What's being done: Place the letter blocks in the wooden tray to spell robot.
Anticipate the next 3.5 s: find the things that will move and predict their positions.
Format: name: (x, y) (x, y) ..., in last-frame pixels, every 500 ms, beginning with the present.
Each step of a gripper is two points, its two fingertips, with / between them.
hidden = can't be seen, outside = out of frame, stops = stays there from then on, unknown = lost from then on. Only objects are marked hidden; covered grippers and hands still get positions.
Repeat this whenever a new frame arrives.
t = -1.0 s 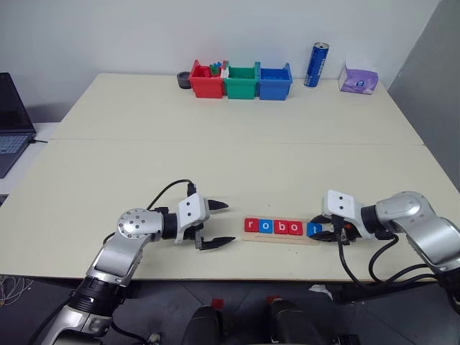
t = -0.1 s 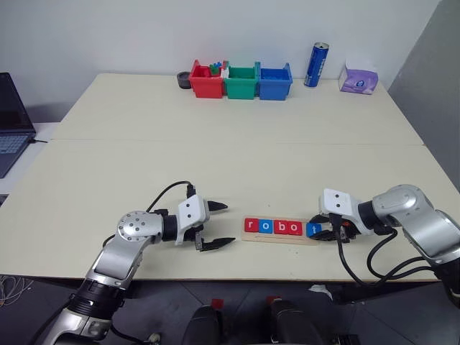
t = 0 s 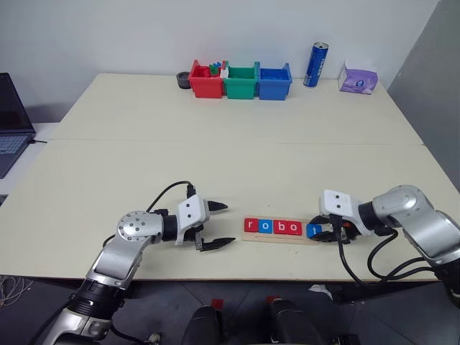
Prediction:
left gripper: (228, 207)/(236, 238) (228, 208)/(236, 239) (228, 208)/(236, 240) (229, 208)/(236, 240) (229, 208)/(236, 239) (229, 208)/(236, 239) (206, 196)/(224, 218) (207, 208)/(218, 237)
right gripper: (308, 223)/(308, 238) (307, 214)/(305, 235) (305, 205)/(302, 233) (316, 218)/(314, 231) (315, 228)/(315, 231) (308, 227)/(308, 229) (325, 193)/(325, 195) (324, 230)/(323, 232)

